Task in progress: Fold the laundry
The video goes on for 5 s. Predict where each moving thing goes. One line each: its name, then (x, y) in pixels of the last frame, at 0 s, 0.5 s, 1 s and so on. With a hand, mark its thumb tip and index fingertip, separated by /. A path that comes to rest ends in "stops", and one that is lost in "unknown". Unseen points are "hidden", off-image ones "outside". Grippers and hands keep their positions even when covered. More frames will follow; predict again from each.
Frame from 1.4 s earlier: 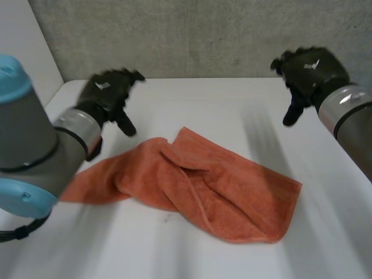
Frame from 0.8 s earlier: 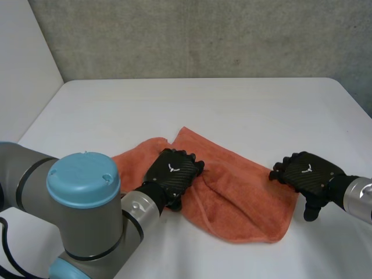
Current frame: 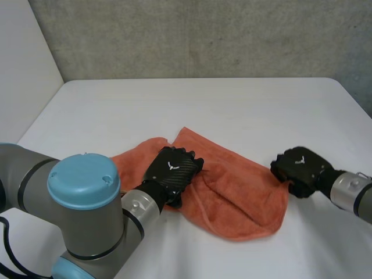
orange towel: (194, 183) (198, 132) (202, 82) (200, 85) (193, 148) (192, 160) (192, 159) (199, 133) (214, 142) (193, 87) (184, 85)
left hand: (177, 205)/(201, 162) (157, 131)/(172, 100) (136, 56)/(142, 38) (126, 84)/(131, 69) (141, 190)/(153, 147) (108, 198)/(123, 159) (92, 185)/(103, 162) (49, 107)/(58, 95) (53, 83)/(61, 73) (54, 67)/(60, 56) (50, 102)/(57, 91)
right hand: (292, 190)/(278, 177) outside outside (282, 78)/(276, 63) (288, 130)/(283, 118) (293, 149)/(287, 136) (300, 141)/(294, 128) outside (325, 102)/(316, 93) (331, 60)/(324, 50) (334, 97)/(323, 85)

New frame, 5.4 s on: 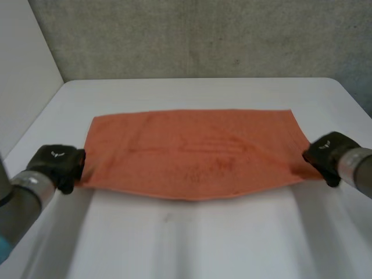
orange towel: (198, 152) (207, 166) (201, 146) (200, 149) (199, 151) (215, 154) (239, 159) (229, 162) (215, 163) (215, 164) (203, 167)
left hand: (68, 191)/(78, 180) (75, 168)/(85, 155) (100, 129)/(105, 115) (100, 135)/(105, 102) (99, 141)/(104, 89) (100, 147)/(105, 88) (99, 149)/(105, 90) (102, 149)/(108, 90) (121, 159)/(131, 102) (148, 174)/(163, 120) (138, 174)/(151, 119)
right hand: (333, 184)/(316, 169) (337, 171)/(319, 156) (292, 123)/(287, 111) (305, 143)/(298, 125) (318, 164)/(309, 138) (344, 166)/(336, 145) (332, 130)/(324, 118) (219, 144)/(212, 134) (194, 170)/(186, 158) (259, 175)/(250, 159) (216, 178)/(208, 164)

